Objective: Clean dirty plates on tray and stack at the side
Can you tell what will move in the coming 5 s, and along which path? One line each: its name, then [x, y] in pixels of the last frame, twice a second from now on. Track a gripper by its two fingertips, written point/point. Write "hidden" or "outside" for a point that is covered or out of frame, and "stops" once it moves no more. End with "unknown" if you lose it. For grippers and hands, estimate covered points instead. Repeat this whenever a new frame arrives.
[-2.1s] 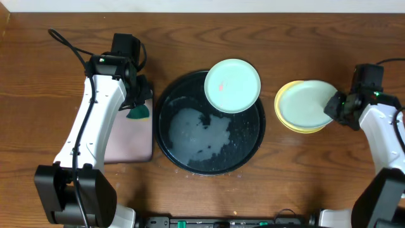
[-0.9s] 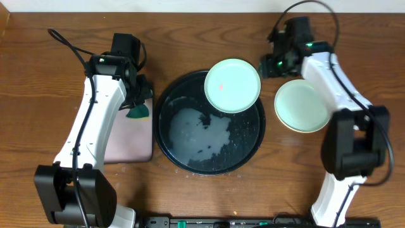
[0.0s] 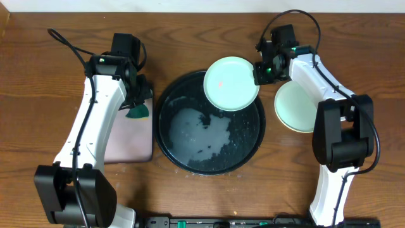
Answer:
pale green plate: [231, 84] [225, 92] [214, 108] [212, 114] [213, 115] [213, 115] [209, 114] [207, 113] [206, 113] [202, 109] [202, 111]
green and yellow sponge: [137, 109] [137, 109] [137, 109] [137, 109] [138, 108] [148, 109] [169, 109] [190, 113] [198, 117] [201, 109] [192, 117]
robot's left gripper: [133, 98]/[135, 97] [133, 98]/[135, 97] [133, 98]/[135, 97] [133, 98]/[135, 97] [133, 98]/[135, 97] [145, 97]/[147, 96] [170, 96]/[171, 96] [192, 101]/[193, 101] [203, 109]/[204, 109] [197, 98]/[198, 98] [193, 109]/[195, 109]
robot's right gripper: [257, 77]/[257, 77] [250, 86]/[250, 86] [237, 96]/[237, 96] [235, 100]/[235, 100] [232, 100]/[242, 99] [237, 109]/[240, 110] [234, 110]/[234, 110] [232, 110]/[232, 110] [232, 110]/[232, 110] [229, 110]/[229, 110] [229, 110]/[229, 110]

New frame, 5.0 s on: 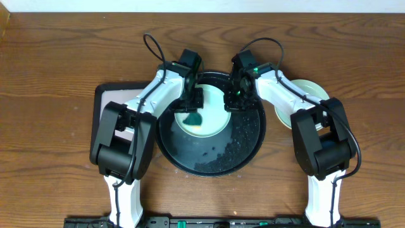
pale green plate: [202, 111] [202, 111] [201, 112] [201, 113] [201, 112] [202, 112] [218, 102] [229, 85] [233, 83] [237, 85] [240, 87]
green and yellow sponge: [192, 117] [193, 117] [193, 117] [201, 118] [185, 113] [170, 104] [165, 102] stops
robot's left gripper: [193, 109]/[195, 109] [209, 103]/[210, 104] [191, 106]/[193, 106] [208, 111]/[209, 111] [181, 103]/[182, 103] [168, 91]/[170, 90] [163, 90]/[165, 89] stops
robot's right gripper: [229, 110]/[229, 110] [229, 110]/[229, 110] [227, 110]/[227, 110] [227, 110]/[227, 110] [227, 111]/[227, 111] [228, 111]/[228, 111] [247, 96]/[247, 96] [262, 80]/[262, 80] [262, 77]/[262, 77] [266, 76]/[266, 76] [269, 80]/[269, 80]

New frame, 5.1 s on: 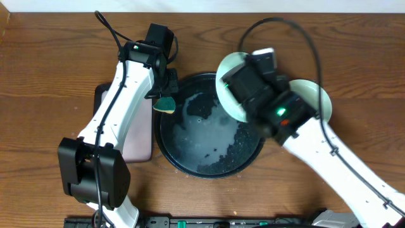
pale green plate: [241, 87] [285, 89] [314, 102] [303, 104] stops
green and yellow sponge: [165, 103] [165, 103] [161, 103] [142, 109] [128, 118] stops
robot's left gripper: [163, 90]/[165, 90] [163, 90]/[165, 90] [163, 90]/[165, 90] [134, 99]/[136, 99] [125, 109]/[127, 108] [119, 116]/[137, 112] [109, 93]/[134, 87] stops
robot's right gripper: [273, 83]/[273, 83] [322, 94]/[322, 94] [341, 113]/[341, 113] [317, 105]/[338, 118] [311, 89]/[336, 101] [310, 94]/[335, 105] [310, 89]/[344, 100] [332, 105]/[370, 118] [334, 120]/[378, 126] [318, 118]/[358, 117] [298, 127]/[332, 124]

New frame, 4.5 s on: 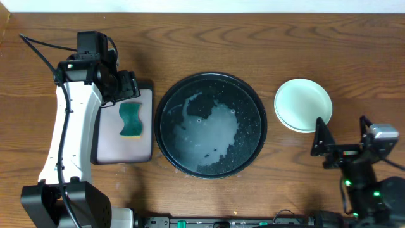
robot's left gripper: [110, 94]/[135, 88] [110, 94]/[135, 88] [110, 94]/[135, 88] [110, 94]/[135, 88] [110, 93]/[135, 87] [98, 77]/[126, 73] [106, 120]/[134, 119] [110, 127]/[138, 127] [110, 130]/[137, 130] stops
robot's right gripper: [318, 118]/[358, 117] [298, 127]/[332, 124] [295, 130]/[327, 128] stops

